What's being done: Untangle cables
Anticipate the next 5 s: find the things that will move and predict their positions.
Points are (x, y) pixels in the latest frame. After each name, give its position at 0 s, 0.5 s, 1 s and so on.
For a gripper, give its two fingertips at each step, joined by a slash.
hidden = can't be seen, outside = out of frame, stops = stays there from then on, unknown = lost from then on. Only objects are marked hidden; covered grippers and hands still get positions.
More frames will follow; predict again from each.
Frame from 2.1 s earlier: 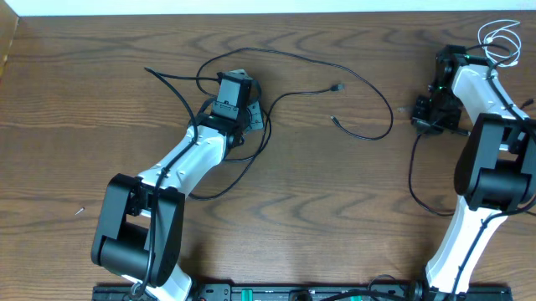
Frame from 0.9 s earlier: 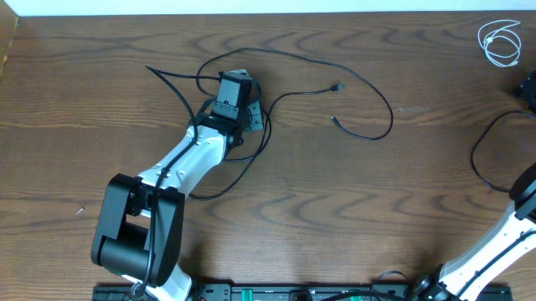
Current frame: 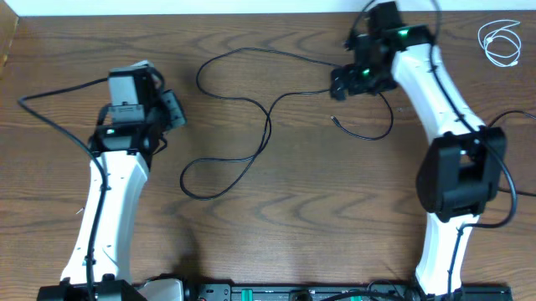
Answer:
long black cable: (280, 117) (280, 117) (275, 117) (269, 118) (253, 115) (253, 115) (256, 115) (265, 117) (275, 115) (280, 115) (323, 100)
robot's left gripper: (159, 110)/(176, 103) (149, 119)/(165, 110) (150, 119)/(166, 110) (148, 116)/(164, 107) (121, 121)/(136, 110) stops
robot's right gripper: (332, 95)/(366, 88) (324, 128)/(345, 117) (326, 131)/(342, 121) (335, 129)/(335, 129) (248, 108)/(248, 108) (214, 138)/(241, 127) (246, 141)/(271, 133) (265, 143)/(290, 133) (298, 129)/(325, 124) (290, 134)/(306, 131) (312, 124)/(312, 124)

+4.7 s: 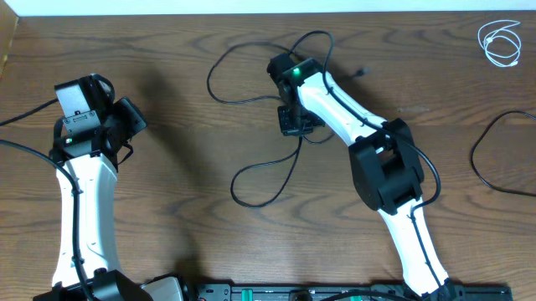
long black cable: (280, 116) (351, 90) (426, 72) (457, 70) (458, 71) (458, 71) (458, 71) (458, 71) (481, 82) (500, 97) (502, 122)
coiled white cable: (500, 43) (500, 43) (500, 43) (500, 43) (500, 43) (500, 43) hidden hidden hidden (518, 61) (524, 76)
robot's right gripper: (299, 134)/(299, 134) (345, 89)/(345, 89) outside outside (504, 57)/outside (450, 82)/(475, 95) (452, 80)/(471, 90) (447, 92)/(464, 101) (470, 97)/(470, 97) outside outside

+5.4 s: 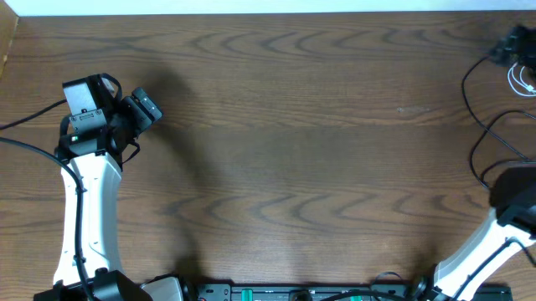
robot's right gripper: (487, 54)/(528, 70) (441, 63)/(494, 57) (444, 61)/(500, 54) (420, 26)/outside (402, 61)/(456, 32) (389, 144)/(441, 122) (384, 170)/(433, 152) (377, 179)/(422, 160) stops

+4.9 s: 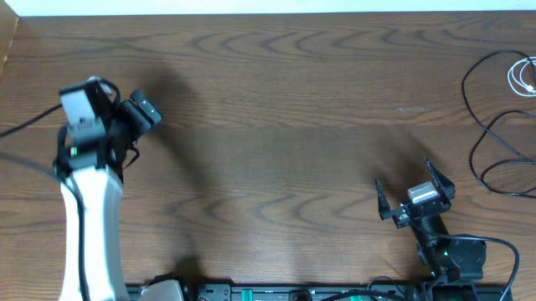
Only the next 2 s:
robot's left gripper: (116, 131)/(148, 104) (120, 164)/(158, 147) (132, 178)/(175, 169) stops

